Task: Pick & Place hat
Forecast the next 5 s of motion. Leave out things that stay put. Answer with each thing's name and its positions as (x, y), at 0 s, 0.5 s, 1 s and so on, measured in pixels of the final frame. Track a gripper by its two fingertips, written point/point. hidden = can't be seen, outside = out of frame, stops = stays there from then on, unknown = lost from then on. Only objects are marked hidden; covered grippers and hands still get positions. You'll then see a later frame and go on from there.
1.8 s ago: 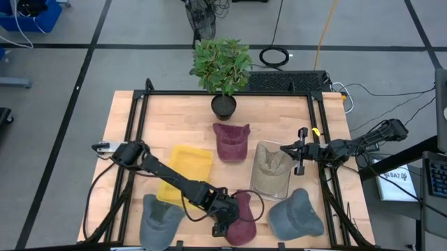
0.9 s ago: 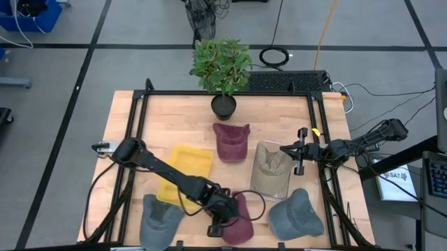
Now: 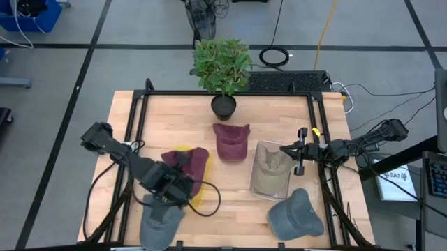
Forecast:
robot's left gripper: (178, 175)/(178, 175) (182, 176)/(182, 176) (179, 182)/(179, 182) (173, 179)/(173, 180) (175, 175)/(172, 179) (195, 168)/(194, 172) (218, 130)/(218, 131) (232, 137)/(233, 140) (238, 136)/(239, 148) (233, 133)/(235, 144) (232, 134)/(233, 144)

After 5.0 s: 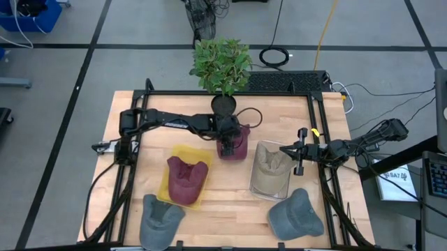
maroon cap: (231, 142) (232, 141) (232, 140) (216, 152) (188, 173) (186, 179) stops
robot's left gripper: (232, 134)/(233, 144) (233, 138)/(233, 145) (234, 139)/(234, 139) (205, 154)/(205, 155) (184, 176)/(184, 176) (184, 185)/(184, 185) (185, 186)/(185, 187) (182, 180)/(181, 185) (168, 178)/(168, 187) (155, 203)/(155, 203) (160, 222)/(160, 229)

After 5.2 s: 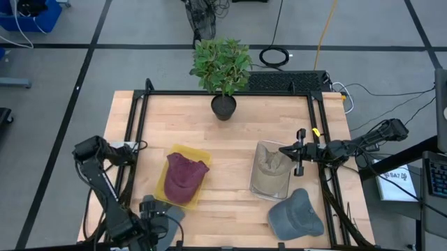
blue-gray cap: (160, 223) (160, 223) (160, 223) (160, 223) (160, 223) (159, 223) (156, 221) (168, 209) (178, 188) (181, 177) (180, 178)
robot's left gripper: (158, 222)/(158, 234) (157, 219)/(157, 235) (158, 218)/(158, 233) (157, 220)/(158, 232) (160, 223)/(160, 233) (157, 220)/(157, 233) (151, 228)/(151, 229) (159, 216)/(159, 217) (179, 182)/(179, 182) (174, 185)/(174, 185) (174, 185)/(173, 186)

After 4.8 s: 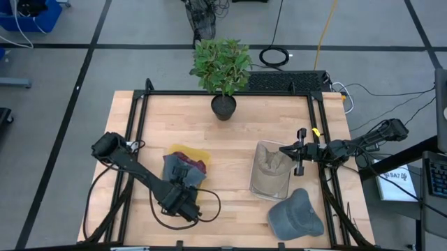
robot's left gripper: (176, 187)/(176, 187) (169, 181)/(168, 189) (182, 172)/(180, 185) (172, 151)/(173, 154) (182, 161)/(182, 161) (176, 154)/(176, 155) (177, 155)/(177, 156) stops
robot's right gripper: (279, 148)/(279, 148) (279, 148)/(279, 148) (280, 148)/(280, 148) (282, 156)/(282, 156) (278, 155)/(278, 155) (277, 186)/(277, 186) (290, 222)/(290, 222) (293, 233)/(296, 222) (298, 228)/(303, 216) (299, 225)/(304, 214) (303, 221)/(303, 220)

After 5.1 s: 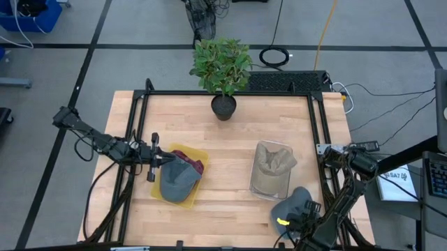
blue-gray cap: (296, 215) (277, 197) (259, 179) (240, 166) (219, 167) (207, 171) (211, 173) (209, 171) (198, 167) (171, 172) (175, 176)
robot's left gripper: (177, 158)/(177, 159) (176, 160)/(176, 162) (173, 162)/(173, 164) (180, 153)/(180, 166) (184, 157)/(182, 173) (193, 157)/(192, 173) (209, 161)/(208, 179) (211, 169)/(210, 174) (196, 166)/(196, 166) (169, 174)/(169, 174) (170, 179)/(170, 179)
robot's right gripper: (303, 221)/(303, 220) (303, 216)/(303, 216) (290, 209)/(290, 209) (253, 161)/(253, 161) (233, 161)/(233, 161) (219, 165)/(219, 165) (217, 165)/(217, 165) (217, 166)/(217, 166) (218, 170)/(217, 167) (241, 181)/(240, 175) (253, 182)/(252, 176)

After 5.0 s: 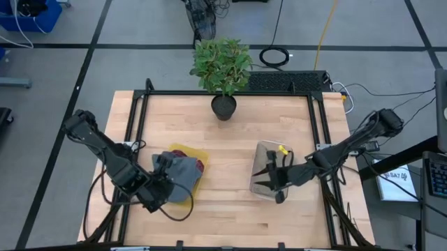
robot's left gripper: (170, 179)/(170, 179) (173, 183)/(173, 183) (175, 184)/(174, 186) (180, 183)/(179, 188) (185, 174)/(184, 174) (182, 175)/(182, 175) (186, 169)/(185, 173) (178, 140)/(178, 145) (168, 143)/(168, 144) (170, 148)/(170, 148) (174, 153)/(174, 153)
robot's right gripper: (253, 182)/(252, 176) (255, 181)/(255, 175) (257, 180)/(256, 174) (257, 178)/(256, 172) (256, 170)/(256, 169) (257, 166)/(257, 166) (259, 164)/(259, 164) (271, 155)/(271, 155) (276, 148)/(276, 148) (279, 141)/(279, 141) (280, 142)/(280, 142)

